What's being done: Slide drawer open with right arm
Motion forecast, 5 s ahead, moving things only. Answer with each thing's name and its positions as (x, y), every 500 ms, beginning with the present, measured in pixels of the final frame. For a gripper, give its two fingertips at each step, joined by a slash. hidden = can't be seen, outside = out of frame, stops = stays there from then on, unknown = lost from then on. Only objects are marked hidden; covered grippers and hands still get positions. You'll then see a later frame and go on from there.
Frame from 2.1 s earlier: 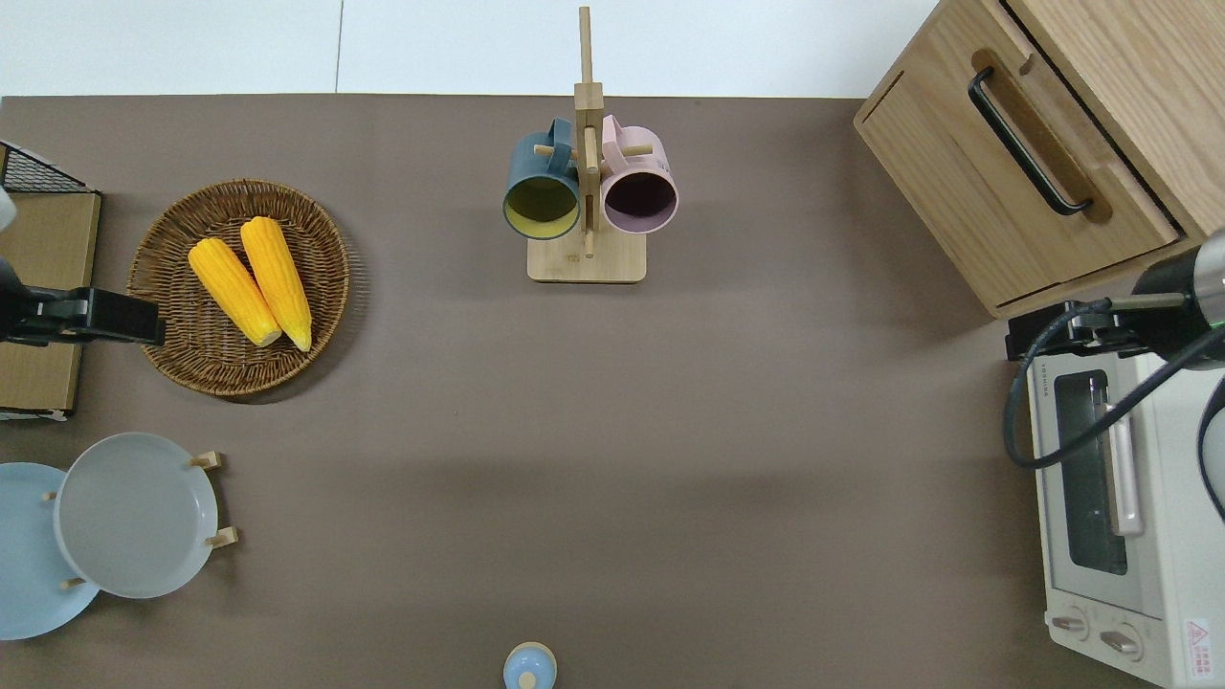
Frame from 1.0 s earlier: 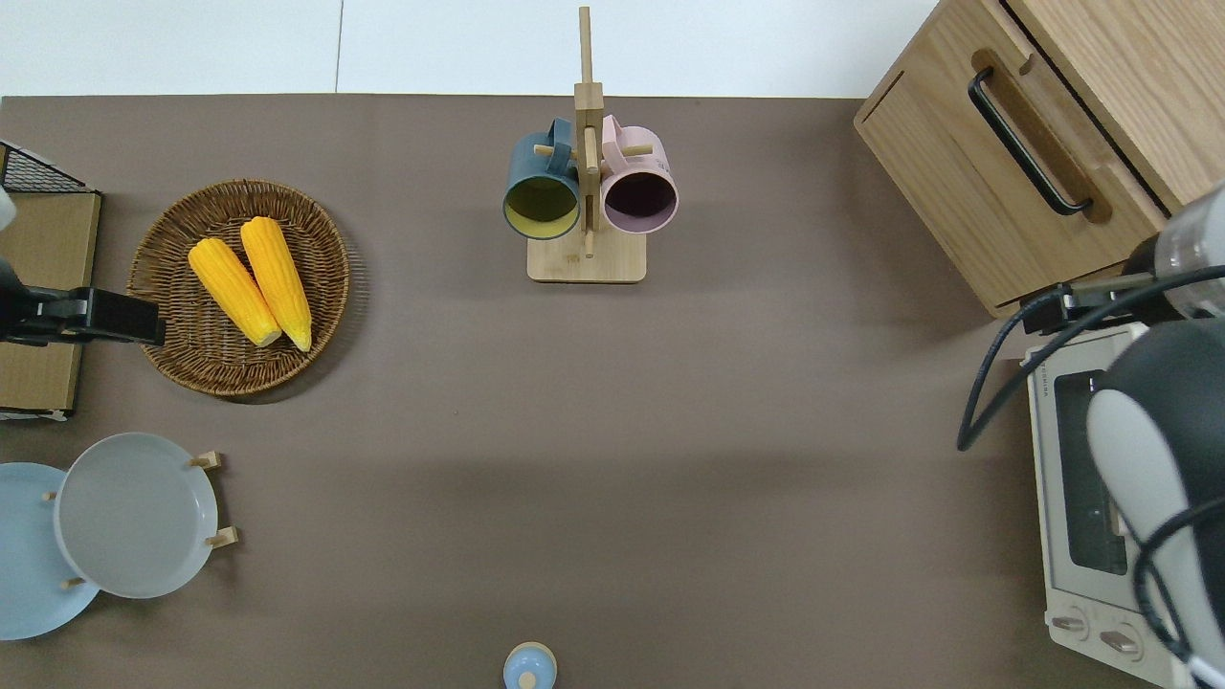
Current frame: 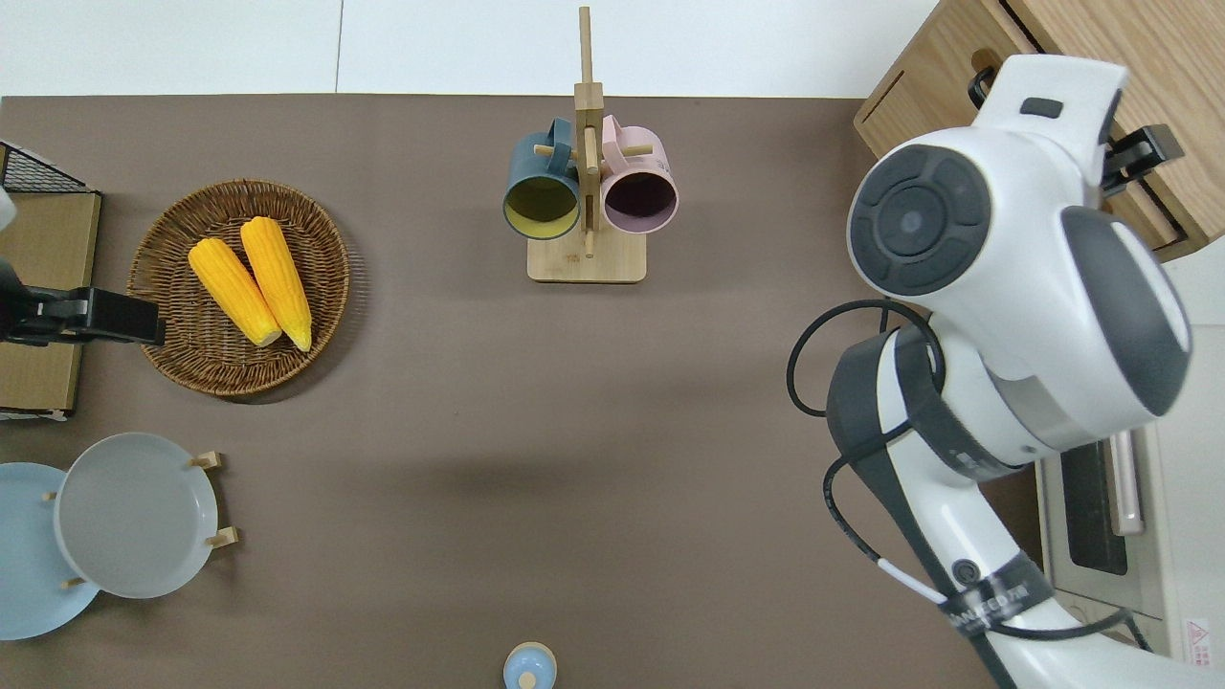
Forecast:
wooden drawer with black handle: (1146, 82) (1146, 82) (1146, 82) (1146, 82) (1146, 82) (1146, 82) (1134, 89) (1101, 108) (1066, 128) (1031, 147) (1001, 164)
small green carton: hidden hidden hidden hidden hidden hidden hidden (1080, 148) (1048, 167) (1016, 186) (988, 203)
right gripper: (1170, 136)/(1177, 153) (1110, 134)/(1117, 149) (1050, 132)/(1057, 145) (1015, 127)/(1021, 138) (1032, 115)/(1038, 126) (1031, 118)/(1036, 129) (1007, 135)/(1013, 145) (970, 156)/(976, 166) (936, 176)/(942, 186) (901, 196)/(907, 206) (870, 215)/(875, 224)

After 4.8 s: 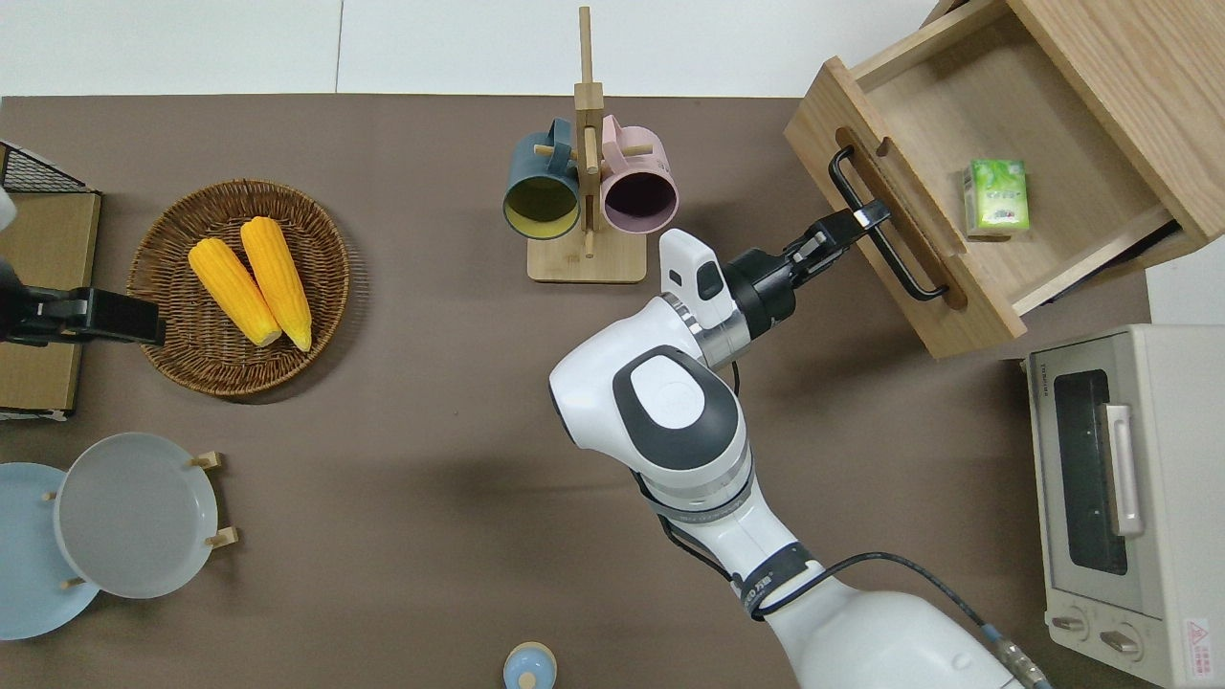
wooden drawer with black handle: (1011, 159) (986, 173) (961, 186) (938, 199) stops
small green carton: (997, 197) (974, 211) (950, 226) (928, 239) stops
right gripper: (881, 209)/(886, 218) (854, 224)/(859, 234) (827, 240)/(833, 250) (801, 254)/(807, 264) (793, 250)/(798, 261) (785, 248)/(790, 259) (781, 251)/(787, 262) (796, 271)/(800, 282) (938, 308)/(940, 325) (938, 312)/(940, 329) (962, 312)/(964, 330)

